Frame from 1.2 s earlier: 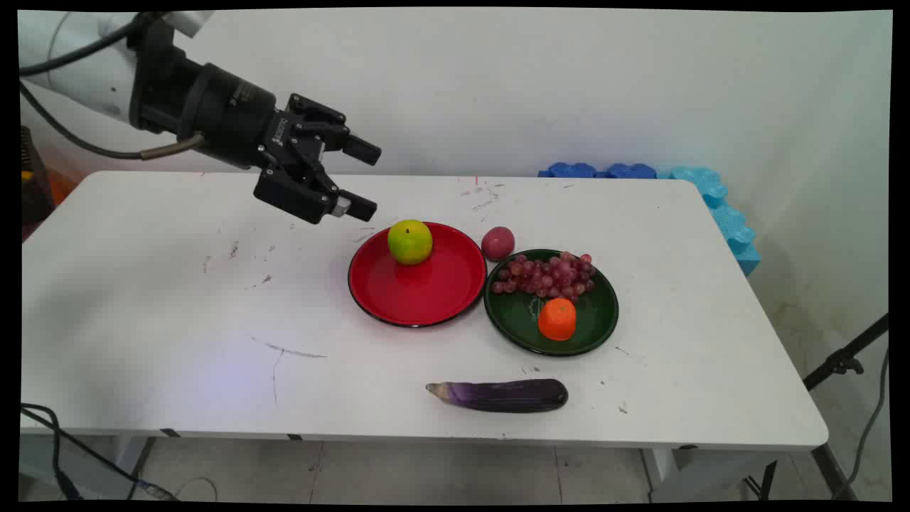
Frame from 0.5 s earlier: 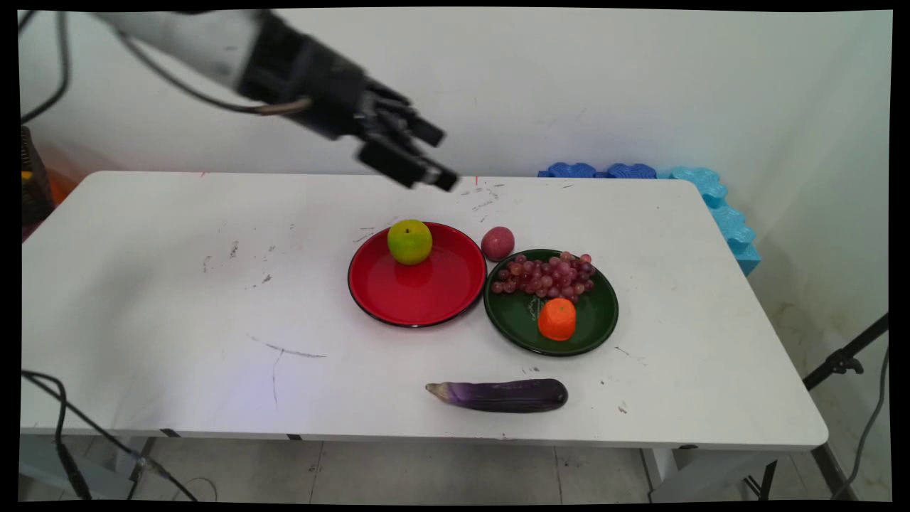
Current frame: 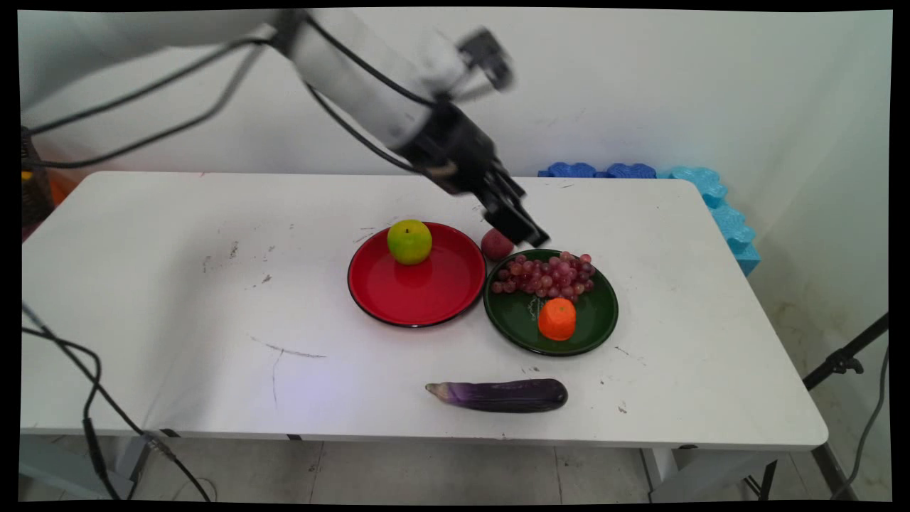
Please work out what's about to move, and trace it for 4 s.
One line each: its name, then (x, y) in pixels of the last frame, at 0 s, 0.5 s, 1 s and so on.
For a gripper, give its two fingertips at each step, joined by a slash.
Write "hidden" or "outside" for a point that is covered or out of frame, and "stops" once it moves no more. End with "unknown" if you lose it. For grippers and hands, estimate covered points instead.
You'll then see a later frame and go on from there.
orange tangerine: (557, 319) (557, 319) (558, 319) (560, 323) (565, 312) (553, 289) (524, 286) (497, 310) (471, 334)
black robot gripper: (543, 240)/(522, 195) (573, 298)/(553, 251) (571, 326)/(556, 282) (569, 341)/(561, 299) (571, 329)/(566, 297) (557, 308)/(556, 275) (526, 305)/(528, 271) (497, 329)/(501, 295) (468, 353)/(473, 319)

